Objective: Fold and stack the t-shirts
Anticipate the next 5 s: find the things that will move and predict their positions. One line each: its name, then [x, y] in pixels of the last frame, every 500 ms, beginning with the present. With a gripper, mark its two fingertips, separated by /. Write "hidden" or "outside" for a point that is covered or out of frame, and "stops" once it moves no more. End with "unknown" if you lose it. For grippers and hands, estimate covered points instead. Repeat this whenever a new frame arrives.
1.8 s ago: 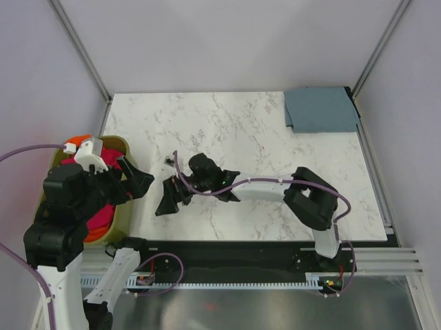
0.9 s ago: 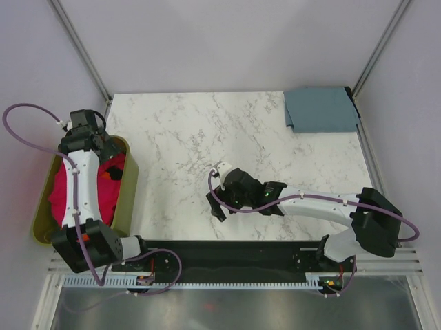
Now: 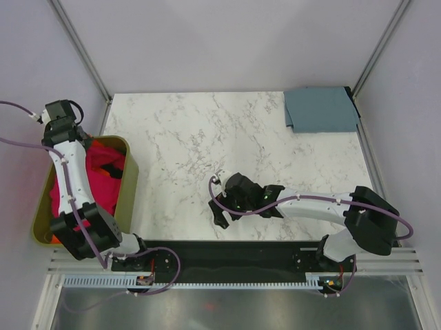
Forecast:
crimson t-shirt: [87, 187] [142, 139] [220, 167] [247, 183] [245, 184] [245, 184] [247, 186] [249, 178] [240, 175] [234, 176] [234, 177]
robot's left gripper: [84, 149]/[84, 149] [165, 46]/[165, 46] [197, 54]/[199, 55] [151, 151]/[169, 145] [245, 202]/[260, 210] [273, 227]/[286, 236] [277, 233]/[280, 235] [227, 213]/[227, 213] [192, 200]/[192, 200] [174, 190]/[174, 190] [171, 188]/[171, 188]
robot's right gripper: [215, 222]/[230, 208] [237, 174]/[259, 167] [290, 145]/[316, 149] [296, 153]/[322, 158] [317, 156]/[338, 169] [311, 154]/[329, 168] [310, 157]/[328, 171] [305, 164]/[321, 178] [294, 165]/[308, 177] [287, 152]/[297, 160] [291, 148]/[302, 155]

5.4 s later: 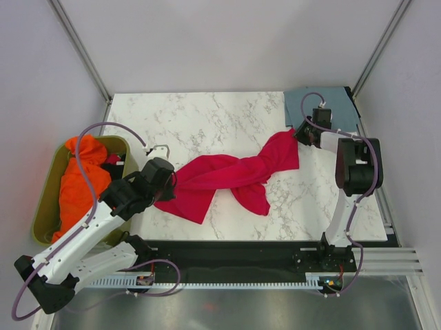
crimson t-shirt: [233, 177] [232, 174] [272, 160] [274, 180] [253, 181] [243, 176] stops
robot's left gripper: [171, 189]/[171, 189] [167, 171]/[167, 171] [123, 133]/[123, 133] [108, 111]/[108, 111] [168, 102]/[168, 102] [157, 112]/[178, 113] [158, 165]/[177, 165] [154, 175]/[173, 174] stops
robot's right gripper: [292, 136]/[295, 138] [301, 135]/[301, 135] [407, 98]/[407, 98] outside [301, 84]/[302, 84] [285, 87]/[305, 94] [272, 126]/[286, 131] [270, 128]/[282, 133] [271, 128]/[287, 133] [279, 123]/[292, 130] [275, 126]/[286, 133]

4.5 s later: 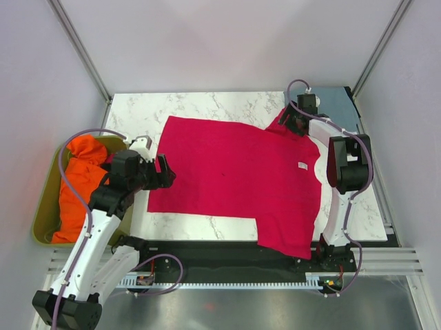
robot's left gripper: [156, 176]/[174, 175] [157, 175]/[176, 174] [157, 175]/[176, 174] [157, 175]/[176, 175] [157, 177]/[174, 175] [161, 211]/[179, 205] [150, 207]/[162, 196] [153, 204]/[165, 195] [160, 217]/[173, 209] [157, 216]/[170, 208] [157, 220]/[167, 213]
robot's right gripper: [279, 123]/[292, 130] [275, 126]/[286, 133] [278, 127]/[278, 127] [252, 105]/[257, 108] [251, 91]/[268, 97] [267, 159]/[286, 164] [260, 164]/[278, 167] [260, 166]/[278, 169] [260, 172]/[278, 176] [270, 157]/[286, 165] [271, 158]/[287, 166]

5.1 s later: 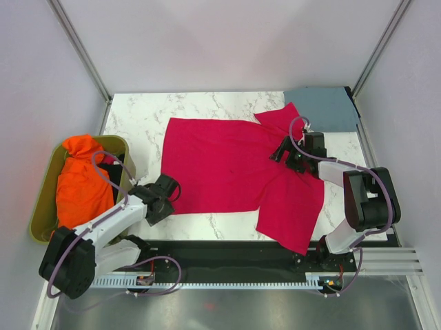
robot's left gripper: [157, 220]/[167, 213] [162, 212]/[170, 206] [158, 219]/[169, 212] [159, 218]/[168, 212] [159, 216]/[169, 209] [165, 209]/[165, 209] [166, 201]/[166, 201] [166, 197]/[166, 197] stops
robot's right gripper: [271, 158]/[287, 166] [271, 159]/[287, 166] [271, 159]/[287, 166] [271, 159]/[287, 166] [271, 159]/[287, 166] [271, 159]/[287, 166] [279, 177]/[300, 184] [275, 183]/[296, 189] [281, 168]/[304, 173] [286, 208]/[306, 215] [290, 216]/[296, 218]

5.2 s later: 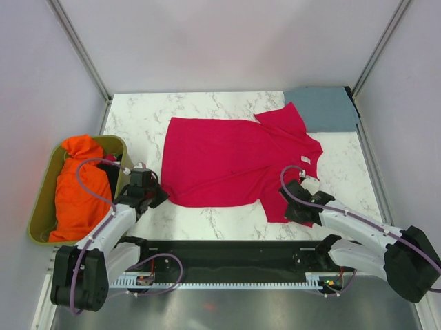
crimson t-shirt: [244, 165] [244, 164] [245, 164] [242, 157] [244, 155] [244, 154] stops
robot's left gripper: [167, 195]/[167, 195] [167, 196]/[167, 196] [162, 186]/[162, 186] [162, 177]/[162, 177] [167, 166]/[167, 166] [171, 153]/[171, 153] [151, 148]/[168, 139] [153, 181]/[169, 172] [157, 180]/[171, 170] [163, 168]/[163, 168] [155, 179]/[165, 171]
robot's right gripper: [289, 217]/[289, 217] [291, 208]/[291, 208] [305, 204]/[305, 204] [300, 179]/[300, 179] [295, 155]/[295, 155] [288, 146]/[288, 146] [285, 126]/[306, 129] [300, 175]/[318, 186] [307, 176]/[320, 186] [313, 181]/[313, 181] [312, 176]/[312, 176]

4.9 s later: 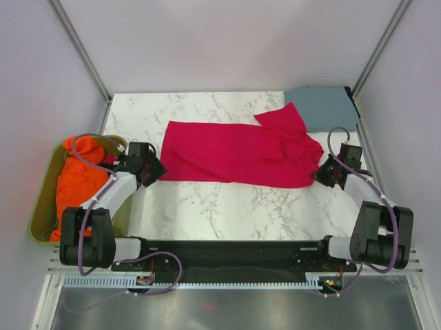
crimson t-shirt: [245, 151] [246, 151] [253, 154] [254, 154] [254, 154] [254, 154] [255, 153] [252, 163] stops
robot's left gripper: [155, 179]/[165, 171] [158, 172]/[168, 164] [164, 175]/[178, 168] [162, 181]/[175, 176] [166, 188]/[179, 183] [170, 184]/[173, 183] [169, 174]/[169, 174] [165, 190]/[165, 190] [163, 184]/[176, 178] [155, 182]/[169, 179] [154, 182]/[168, 179]
robot's right gripper: [312, 176]/[312, 176] [318, 178]/[318, 178] [324, 180]/[324, 180] [322, 179]/[322, 179] [321, 180]/[321, 180] [320, 180]/[320, 180] [328, 180]/[328, 180] [327, 186]/[328, 187] [319, 167]/[334, 182] [283, 168]/[300, 176] [271, 160]/[288, 166]

